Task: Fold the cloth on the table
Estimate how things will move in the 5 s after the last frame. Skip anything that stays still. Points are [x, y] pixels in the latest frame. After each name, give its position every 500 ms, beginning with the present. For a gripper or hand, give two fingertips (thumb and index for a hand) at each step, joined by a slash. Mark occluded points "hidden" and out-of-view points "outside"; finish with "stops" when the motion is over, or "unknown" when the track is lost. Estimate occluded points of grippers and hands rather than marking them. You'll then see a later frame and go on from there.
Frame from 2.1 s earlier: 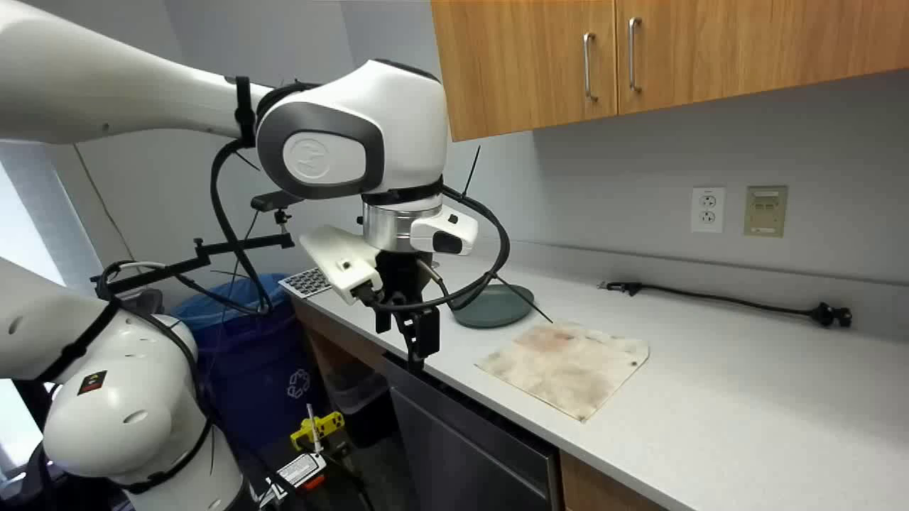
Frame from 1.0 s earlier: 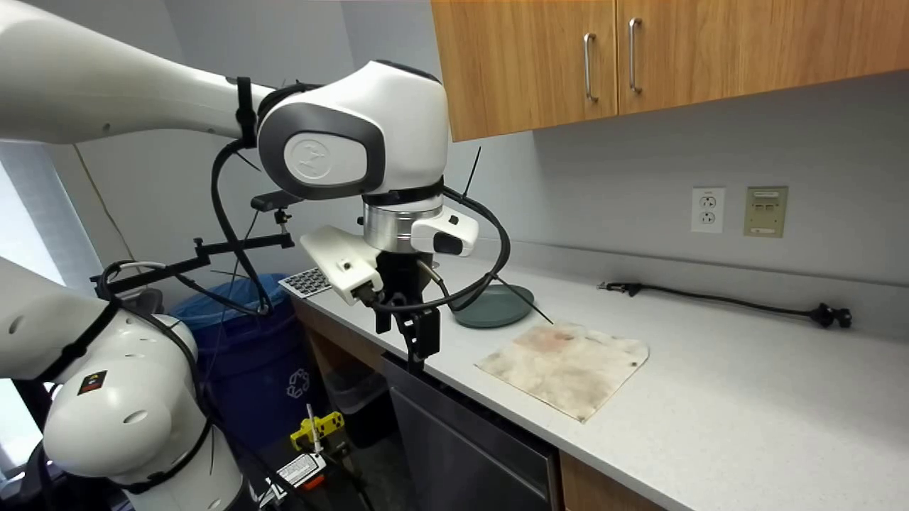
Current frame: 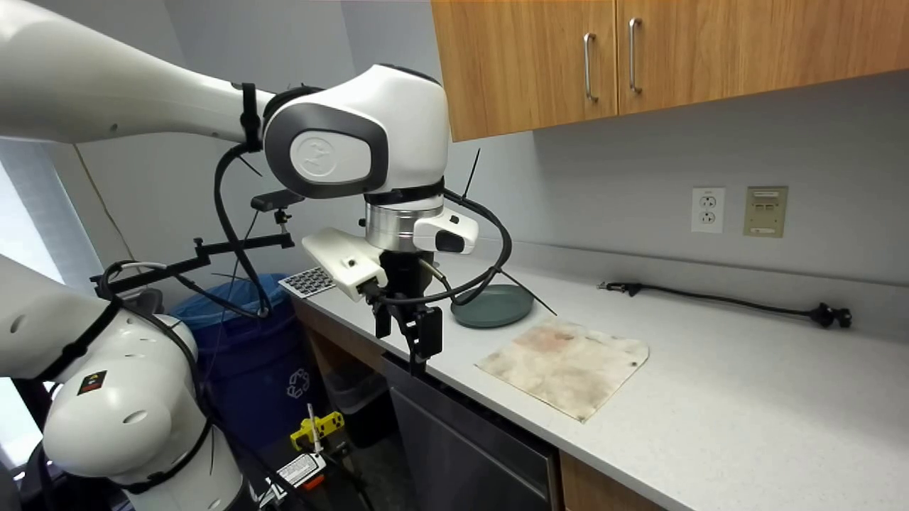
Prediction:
operator's hand: outside outside outside outside outside [40, 390]/[49, 400] [63, 378]/[73, 386] [65, 383]/[75, 392] outside outside outside
gripper: [417, 372]/[385, 339] [419, 368]/[386, 337] [442, 345]/[405, 327] [456, 342]/[419, 330] [458, 344]/[421, 331] [485, 346]/[448, 337] [486, 348]/[451, 341] [481, 351]/[447, 345] [489, 354]/[455, 348] [503, 364]/[470, 356] [507, 371]/[474, 363]

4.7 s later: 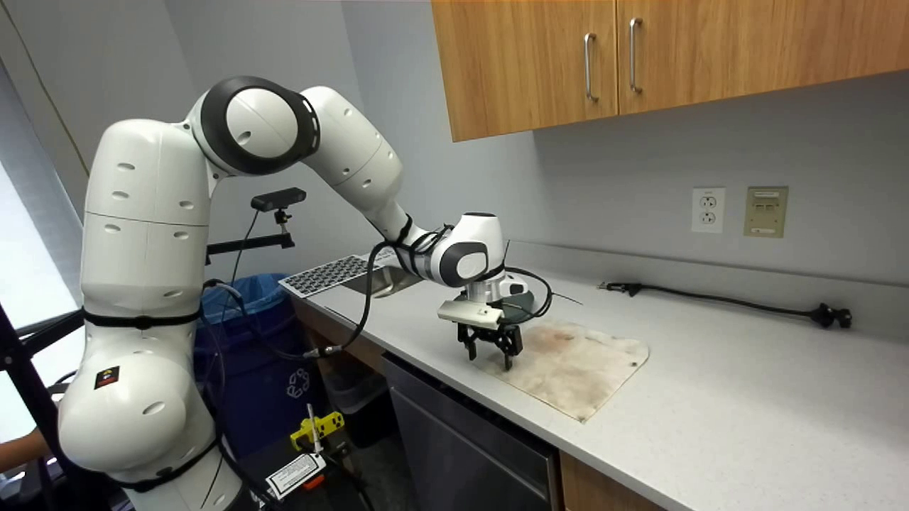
operator's hand: outside outside [60, 406]/[68, 416] [49, 414]/[61, 427] [37, 430]/[54, 446] [32, 440]/[51, 455] [26, 435]/[46, 449] [20, 425]/[39, 441] [14, 416]/[32, 432] [9, 412]/[27, 431] [5, 413]/[22, 435]
gripper: [507, 367]/[474, 359] [506, 371]/[473, 363] [505, 372]/[474, 364] [509, 372]/[476, 363] [523, 369]/[489, 359] [533, 376]/[499, 365] [539, 385]/[505, 372] [535, 392]/[507, 375] [529, 388]/[510, 365] [536, 371]/[526, 346] [530, 379]/[534, 352]

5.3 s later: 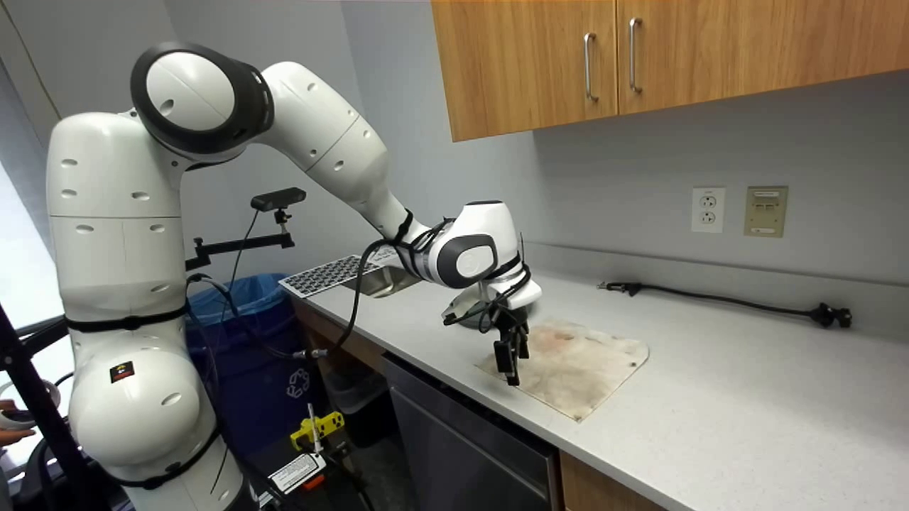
stained beige cloth: [562, 366] [562, 366] [562, 366] [562, 366] [562, 366] [563, 367] [563, 368] [560, 373] [548, 386] [547, 386] [550, 369]
operator's hand: [10, 405]/[33, 431] [26, 420]/[48, 446] [34, 431]/[51, 458] [31, 441]/[45, 470] [23, 449]/[34, 482] [21, 453]/[30, 485] outside outside outside [9, 393]/[18, 401] [63, 389]/[72, 397]
gripper: [516, 383]/[524, 358] [497, 371]/[509, 349] [502, 375]/[517, 352] [509, 383]/[524, 359] [513, 391]/[530, 366] [519, 395]/[533, 375] [529, 385]/[533, 380] [530, 386]/[530, 385] [519, 405]/[519, 404] [516, 389]/[516, 388] [527, 343]/[527, 342]

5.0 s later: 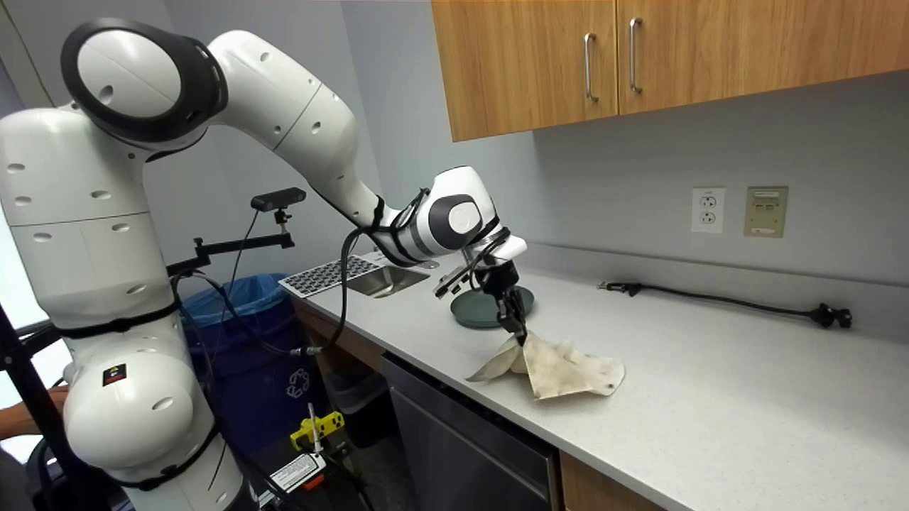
stained beige cloth: [550, 369] [557, 370] [564, 370] stops
operator's hand: [63, 389]/[72, 397] outside outside outside outside [53, 396]/[63, 408] [22, 392]/[37, 411] [10, 411]/[33, 429] [18, 436]/[45, 451] [27, 447]/[55, 463] [29, 454]/[56, 469]
gripper: [527, 343]/[527, 342] [553, 334]/[553, 333] [570, 344]/[570, 343] [557, 336]/[557, 336] [560, 341]/[554, 338] [573, 328]/[555, 321] [566, 335]/[548, 326] [542, 344]/[522, 329] [549, 355]/[527, 336] [545, 371]/[522, 350] [546, 383]/[523, 361]

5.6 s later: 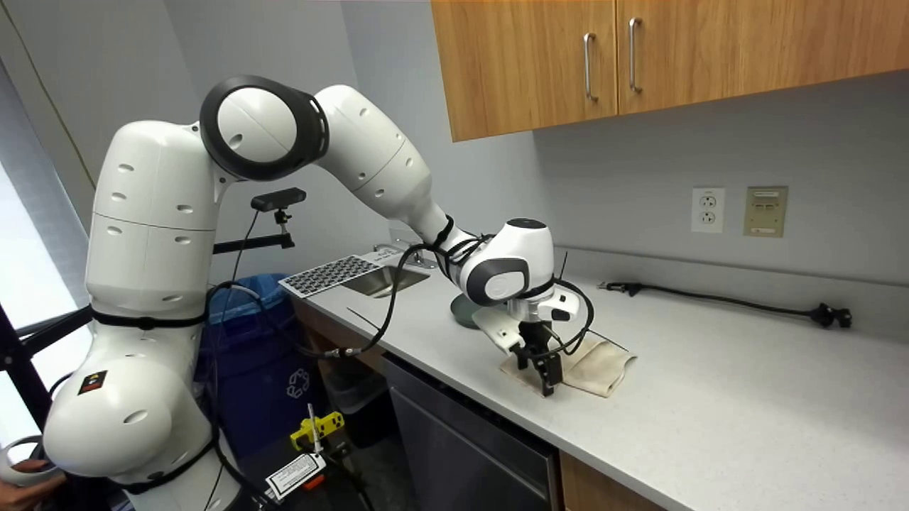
operator's hand: [31, 463]/[58, 476] [27, 463]/[54, 477] [24, 442]/[45, 461] [40, 409]/[53, 425] [57, 387]/[67, 397] outside outside [60, 383]/[70, 397] outside outside outside
gripper: [547, 393]/[524, 370] [548, 396]/[525, 373] [544, 392]/[534, 382] [536, 373]/[536, 372] [527, 335]/[526, 335] [513, 332]/[509, 331] [517, 330]/[497, 324] [521, 335]/[489, 326] [523, 346]/[488, 338] [520, 363]/[486, 353] [523, 363]/[489, 354]

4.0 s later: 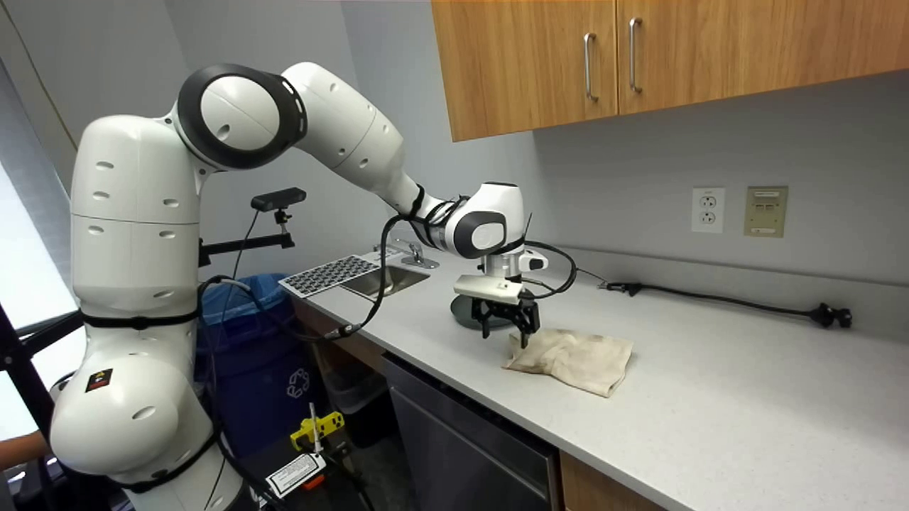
stained beige cloth: [570, 359] [570, 359] [570, 359] [569, 359] [562, 361] [552, 361] [531, 361] [532, 365] [537, 371] stops
operator's hand: outside outside outside outside outside [61, 385]/[69, 398] [45, 398]/[58, 416] [19, 442]/[45, 456] [16, 451]/[44, 465] outside outside
gripper: [523, 346]/[488, 338] [520, 363]/[486, 353] [523, 363]/[489, 354] [520, 369]/[490, 360] [511, 366]/[499, 363] [503, 363]/[499, 361] [478, 339]/[474, 337] [504, 343]/[501, 340] [530, 362]/[527, 359] [534, 373]/[522, 360] [541, 366]/[515, 342]

